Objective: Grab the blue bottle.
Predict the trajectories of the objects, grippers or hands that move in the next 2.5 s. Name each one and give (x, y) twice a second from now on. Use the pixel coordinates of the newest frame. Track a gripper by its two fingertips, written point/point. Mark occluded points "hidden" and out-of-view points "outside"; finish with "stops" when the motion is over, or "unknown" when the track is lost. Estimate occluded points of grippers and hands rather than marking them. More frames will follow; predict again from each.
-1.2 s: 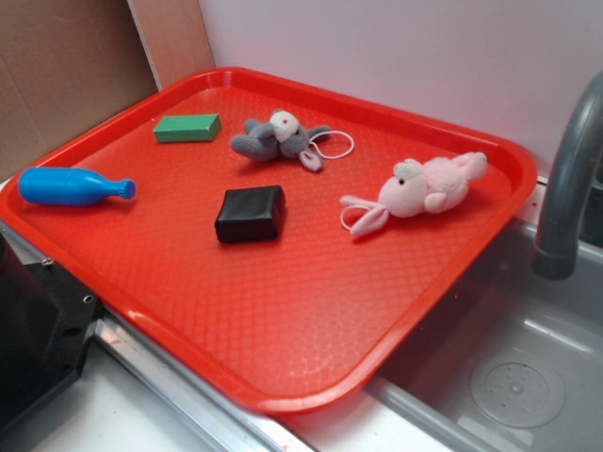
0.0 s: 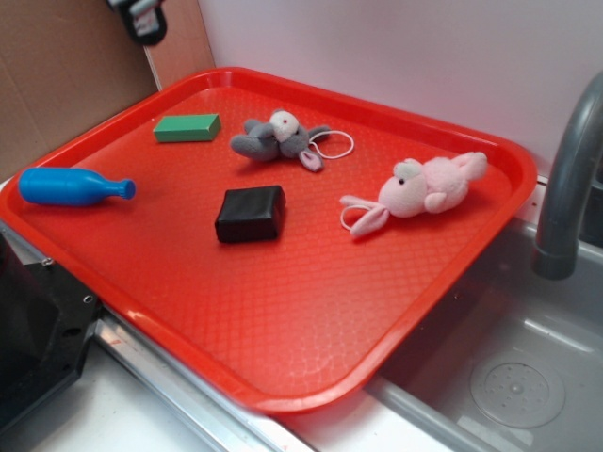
robot's right gripper: (134, 19)/(154, 42) (158, 123)/(146, 158) (140, 182)/(128, 217) (127, 183)/(119, 220) (119, 187)/(120, 214) (119, 188)/(122, 204)

